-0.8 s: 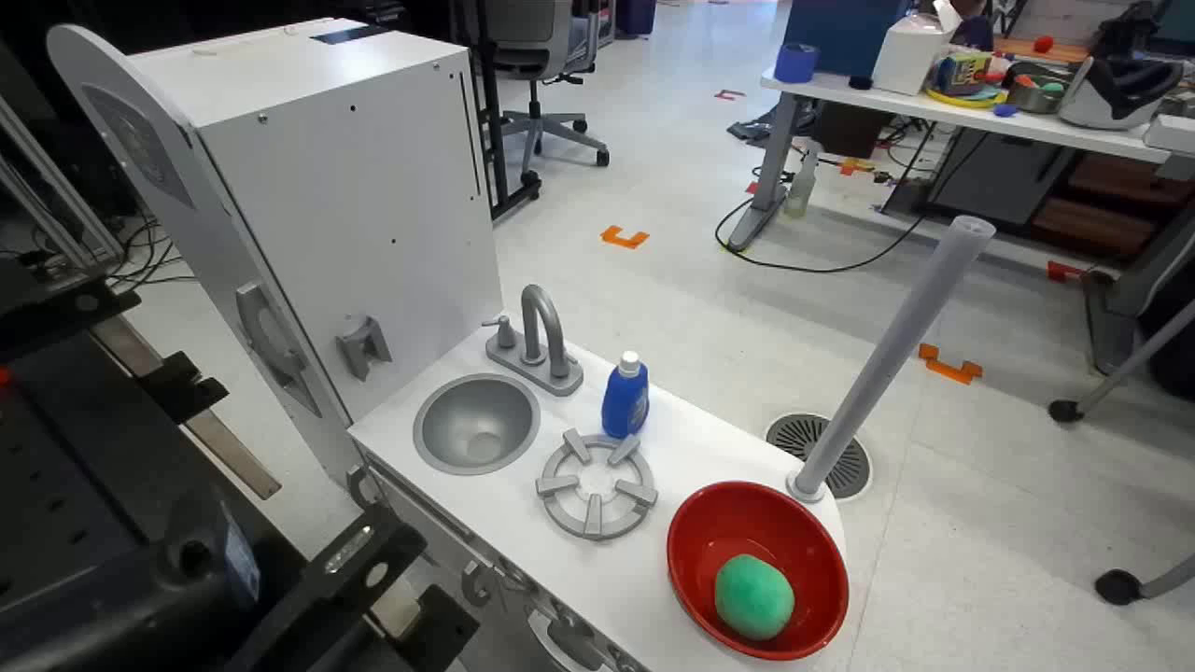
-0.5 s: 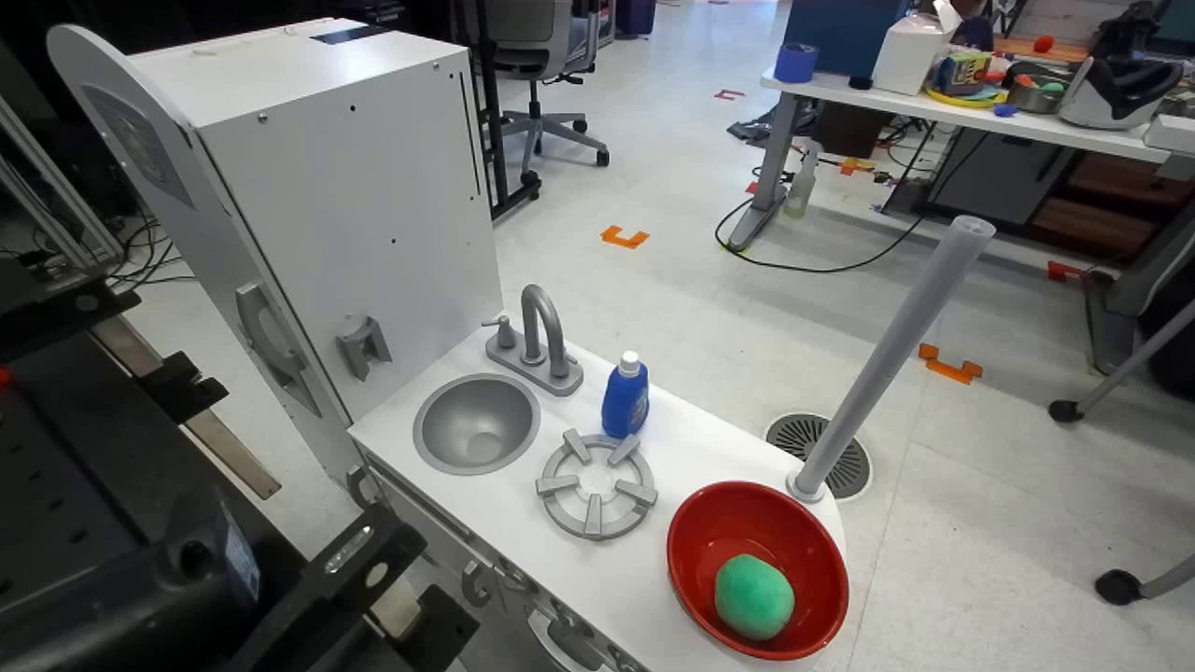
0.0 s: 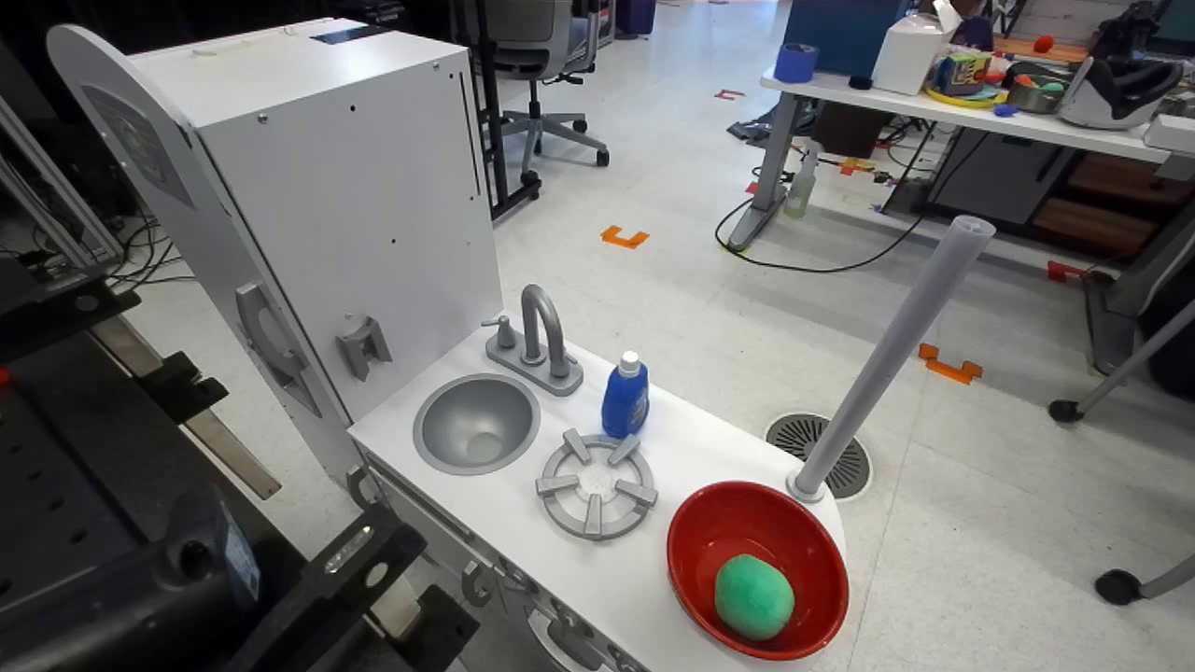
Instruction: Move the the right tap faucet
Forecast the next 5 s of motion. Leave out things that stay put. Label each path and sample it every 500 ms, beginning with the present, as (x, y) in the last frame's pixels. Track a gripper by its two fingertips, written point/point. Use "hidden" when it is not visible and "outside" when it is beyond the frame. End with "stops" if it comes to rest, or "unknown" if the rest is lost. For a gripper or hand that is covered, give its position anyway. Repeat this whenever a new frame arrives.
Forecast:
gripper: outside outside outside outside outside (597, 141)/(509, 145) (654, 269)/(580, 268) (602, 284)/(532, 275) (595, 327)/(525, 316) (586, 367)/(518, 361) (582, 355)/(514, 357)

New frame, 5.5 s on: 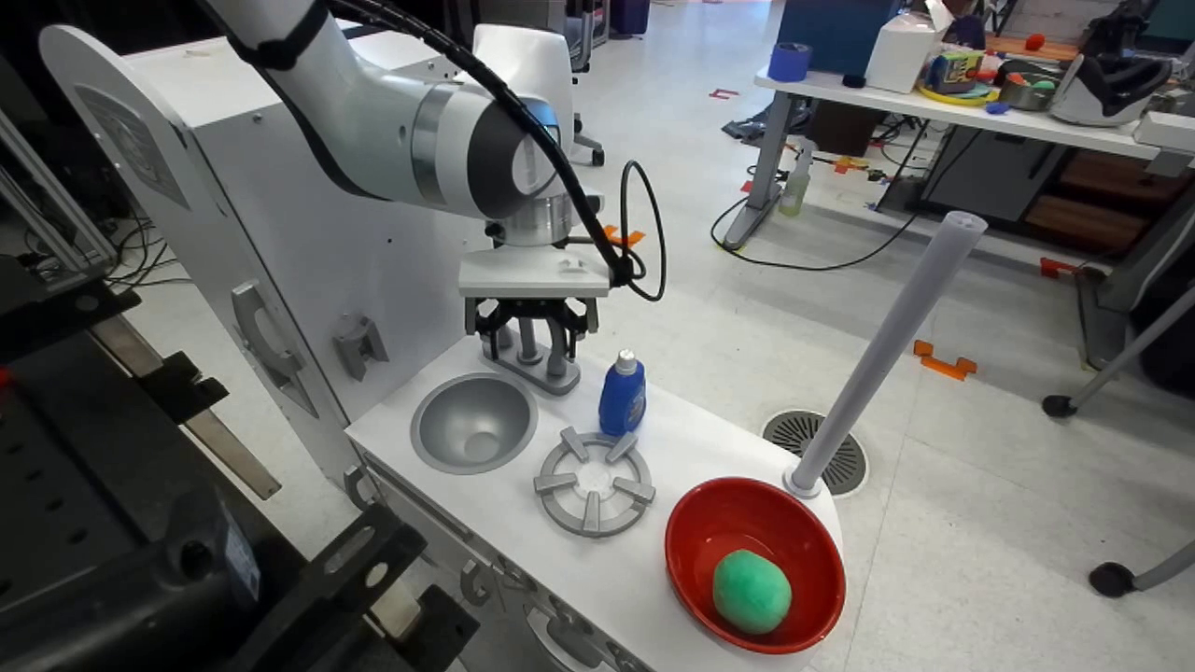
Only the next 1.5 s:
gripper: (566, 355)/(497, 357) (492, 379)/(415, 373) (474, 384)/(393, 373) (525, 365)/(445, 346)

